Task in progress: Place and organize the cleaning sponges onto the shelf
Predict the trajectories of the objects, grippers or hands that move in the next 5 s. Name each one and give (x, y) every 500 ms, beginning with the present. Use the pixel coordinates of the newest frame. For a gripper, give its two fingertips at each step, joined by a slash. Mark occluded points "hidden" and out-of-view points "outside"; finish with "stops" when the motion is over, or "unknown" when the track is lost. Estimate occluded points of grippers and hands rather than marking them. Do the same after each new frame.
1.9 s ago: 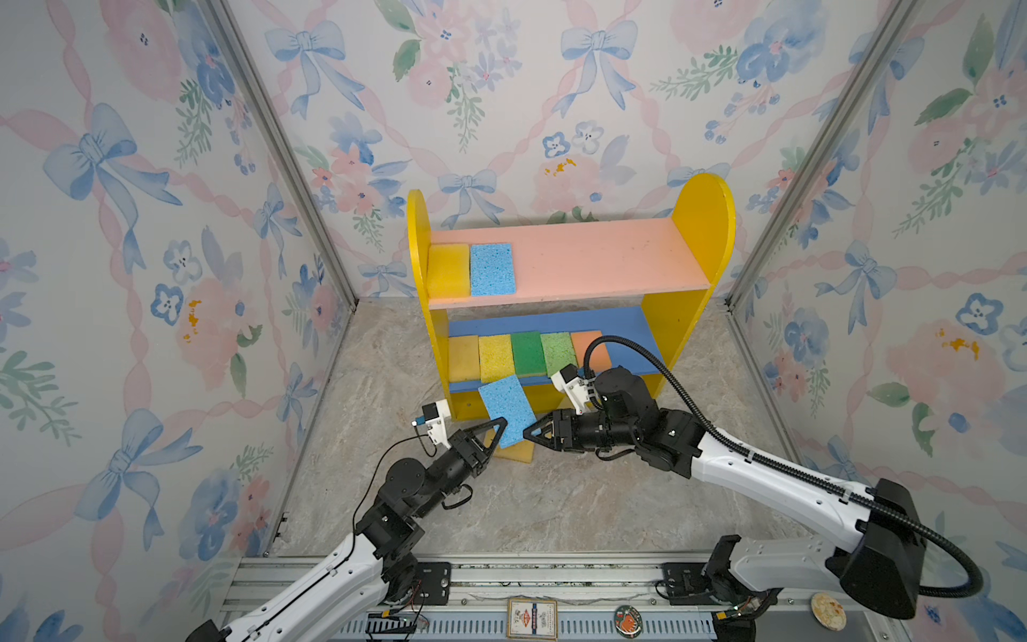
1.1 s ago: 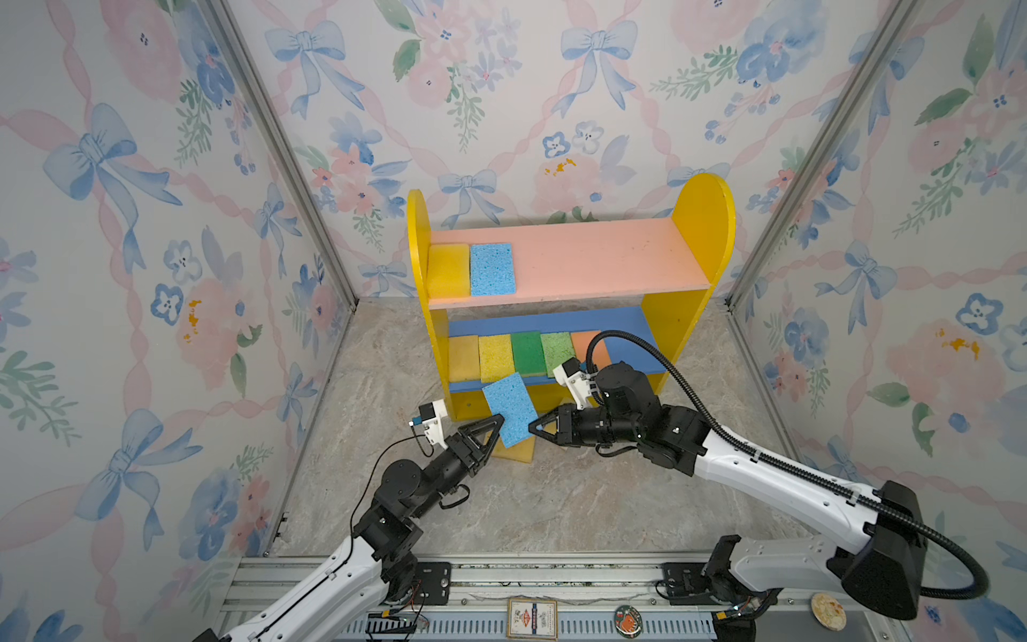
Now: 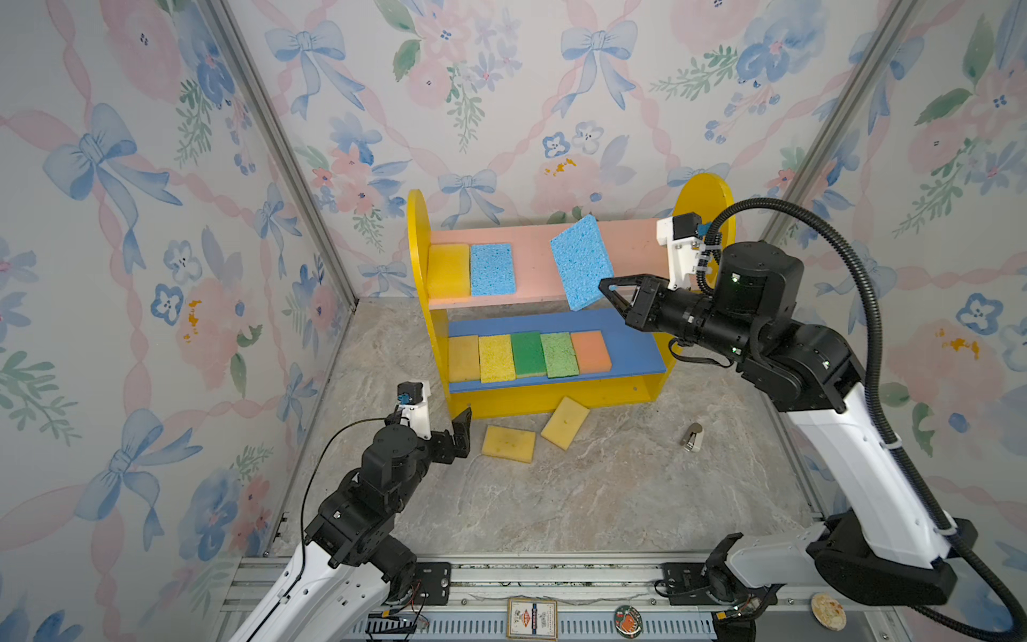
blue sponge: (583, 262) (538, 260) (540, 265) stops
robot's right gripper: (601, 283)/(605, 284) (554, 271)/(557, 272) (547, 269)/(565, 275) (544, 281)/(565, 284) (536, 284)/(559, 285) (530, 294)/(559, 291) (536, 293)/(568, 288) (541, 296)/(566, 290) (541, 293)/(563, 288) (541, 287)/(568, 281) (546, 259)/(569, 264)

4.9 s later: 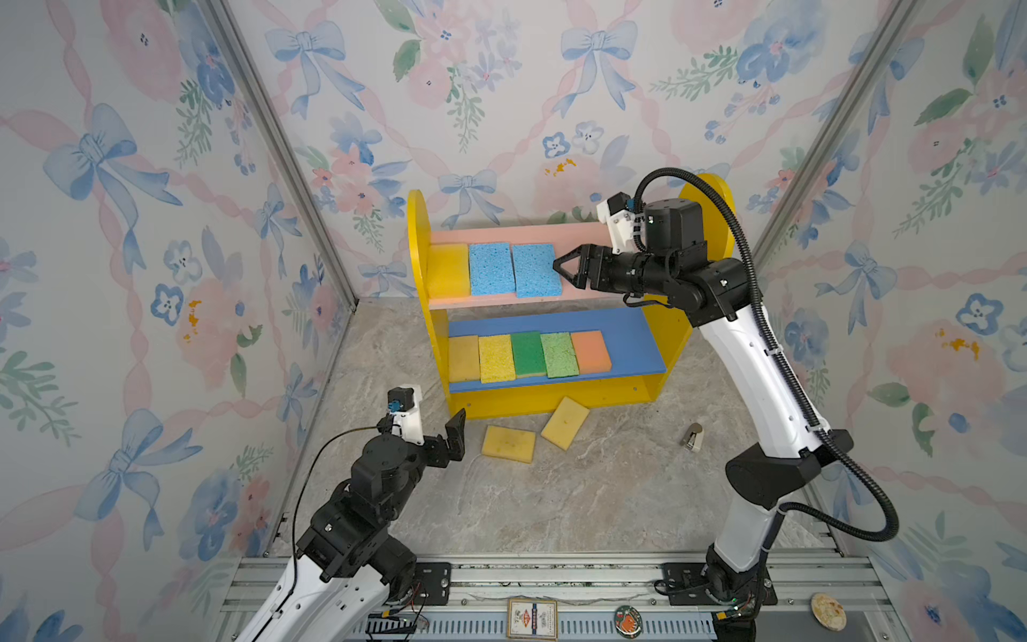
robot's left gripper: (417, 407)/(463, 411) (416, 407)/(463, 411) (416, 407)/(463, 411) (421, 407)/(468, 412) (455, 416)/(497, 427) (449, 412)/(492, 423) (449, 411)/(492, 422) (449, 410)/(491, 421) (449, 410)/(491, 422) (477, 418)/(513, 416) (524, 423)/(547, 416)
robot's right gripper: (553, 265)/(578, 269) (531, 252)/(551, 259) (544, 254)/(568, 260) (591, 364)/(620, 360) (593, 453)/(634, 457) (549, 427)/(587, 437) (540, 427)/(578, 436) (541, 428)/(578, 437) (558, 440)/(584, 446) (558, 449)/(585, 444) (543, 459)/(566, 446)

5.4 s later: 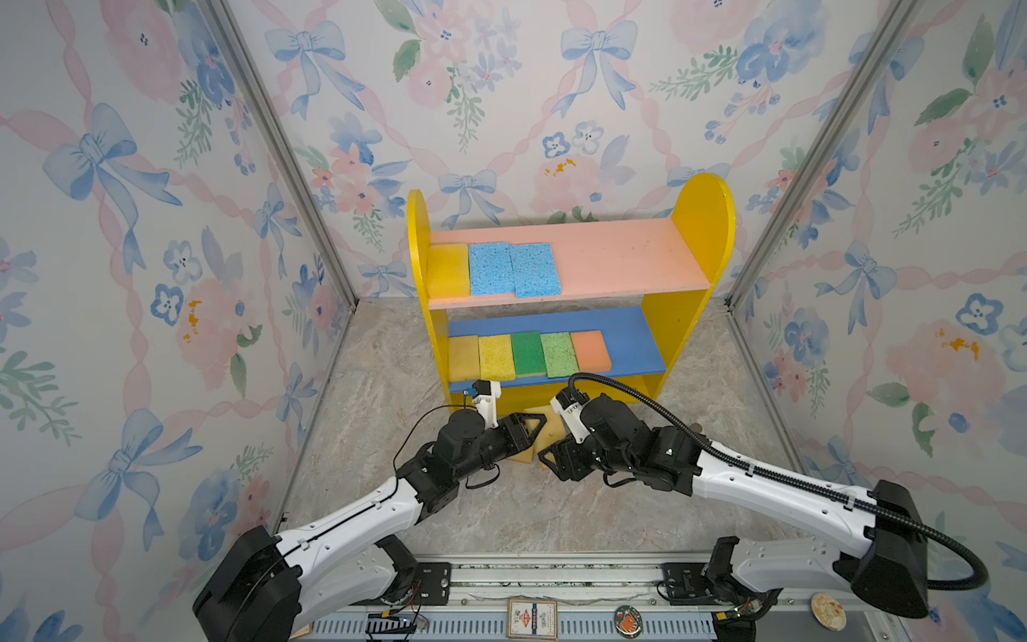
pale yellow sponge: (549, 427) (540, 421) (522, 409) (523, 410) (523, 410) (523, 406) (552, 380) (579, 338) (595, 294) (597, 241) (597, 237)
robot's left gripper: (534, 423)/(545, 418) (528, 410)/(531, 409) (511, 395)/(513, 394) (512, 395)/(514, 393) (511, 396)/(513, 395) (506, 400)/(516, 395) (445, 379)/(484, 377) (403, 391)/(451, 390) (393, 399)/(443, 398) stops
robot's right gripper: (539, 456)/(562, 443) (547, 432)/(576, 423) (551, 417)/(557, 421) (540, 428)/(542, 430) (541, 435)/(543, 435) (542, 428)/(544, 429) (574, 421)/(577, 418) (619, 391)/(624, 386) (618, 323)/(627, 316) (617, 258)/(624, 256) (613, 262)/(618, 264)

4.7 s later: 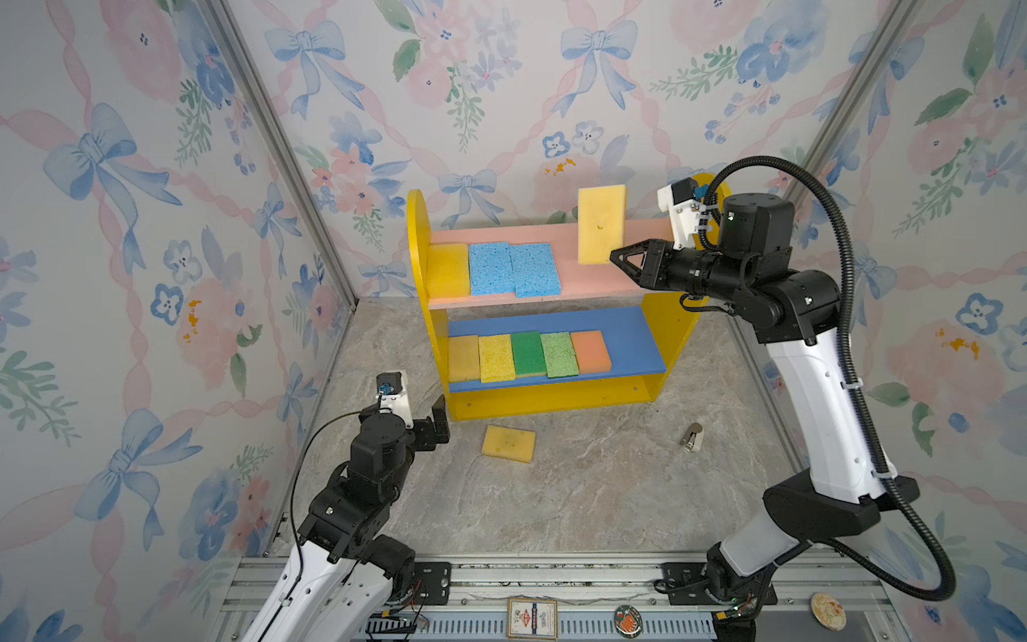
pale yellow sponge: (602, 225) (594, 244) (587, 267) (587, 268) (587, 268) (584, 268) (581, 266) stops
robot's right gripper: (613, 254)/(619, 255) (608, 269)/(613, 272) (602, 278)/(614, 284) (602, 269)/(621, 275) (584, 259)/(602, 264) (582, 254)/(601, 260) (585, 275)/(600, 277) (582, 271)/(596, 273) (575, 268)/(596, 270) (595, 268)/(627, 273) (638, 349)/(666, 345)

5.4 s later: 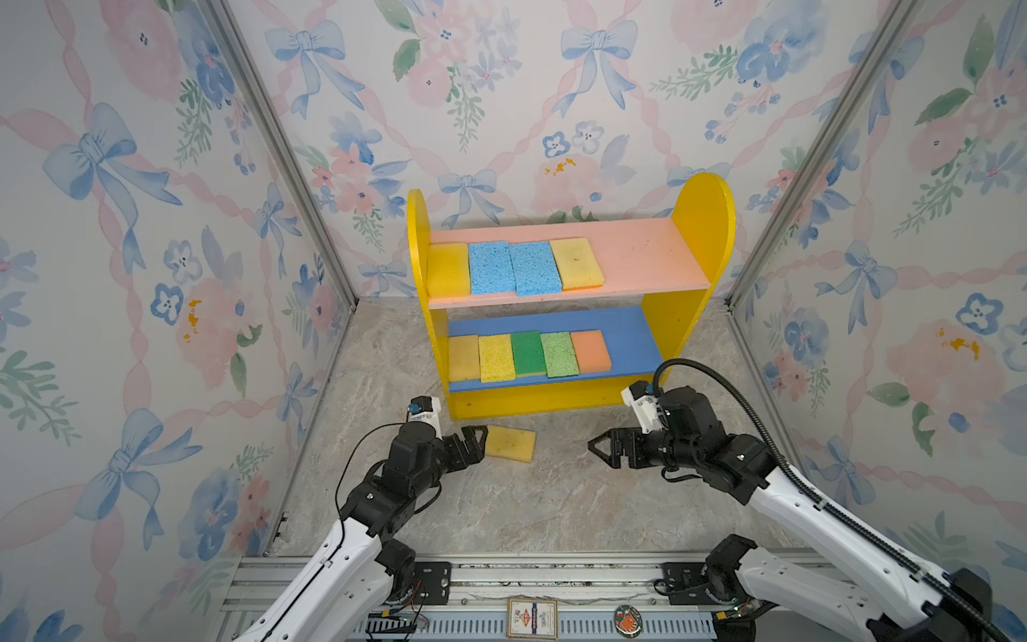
pale yellow sponge: (509, 443) (509, 443) (509, 443) (511, 449) (523, 467) (524, 470) (520, 469) (520, 470) (523, 470) (529, 460) (522, 462)
robot's left gripper: (451, 439)/(486, 429) (461, 461)/(490, 445) (468, 454)/(495, 439) (477, 449)/(502, 436) (498, 455)/(524, 446) (480, 456)/(505, 444) (490, 473)/(511, 461) (502, 476)/(521, 465) (504, 473)/(521, 463) (503, 470)/(520, 458) (514, 457)/(518, 454)
robot's right gripper: (589, 445)/(619, 443) (535, 460)/(565, 453) (513, 445)/(543, 439) (502, 455)/(530, 445) (520, 482)/(547, 468) (528, 482)/(551, 474) (521, 474)/(541, 470) (518, 474)/(534, 472) (531, 475)/(536, 475) (537, 464)/(540, 464) (530, 467)/(540, 465)

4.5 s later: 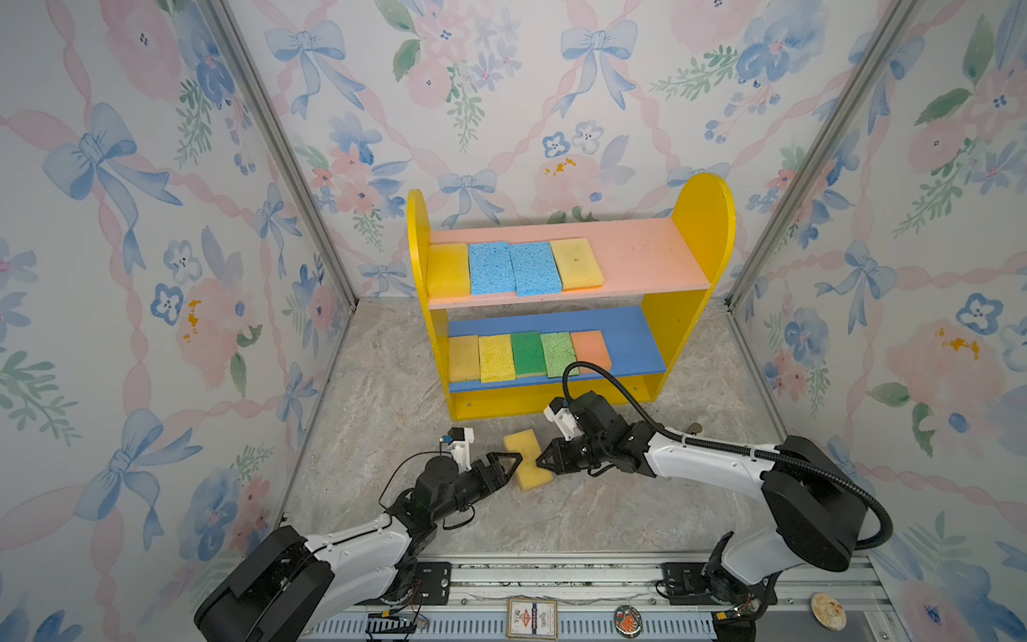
pale yellow sponge: (530, 459) (522, 462) (516, 438) (526, 415) (533, 417) (533, 417) (533, 417) (552, 399) (595, 356) (640, 246) (647, 238)
robot's left gripper: (503, 469)/(521, 458) (514, 456)/(518, 454) (507, 433)/(509, 430) (521, 405)/(521, 401) (529, 410)/(529, 407) (529, 409)/(529, 406) (529, 409)/(529, 406) (526, 412)/(526, 397) (475, 390)/(491, 381) (421, 387)/(461, 384) (399, 404)/(443, 398)
robot's right gripper: (537, 464)/(540, 464) (531, 467)/(542, 464) (564, 440)/(585, 434) (557, 444)/(574, 438) (549, 434)/(561, 431) (548, 434)/(557, 433) (548, 433)/(555, 434) (559, 433)/(562, 433) (615, 379)/(619, 377) (656, 271)/(663, 271) (657, 259)/(662, 260)

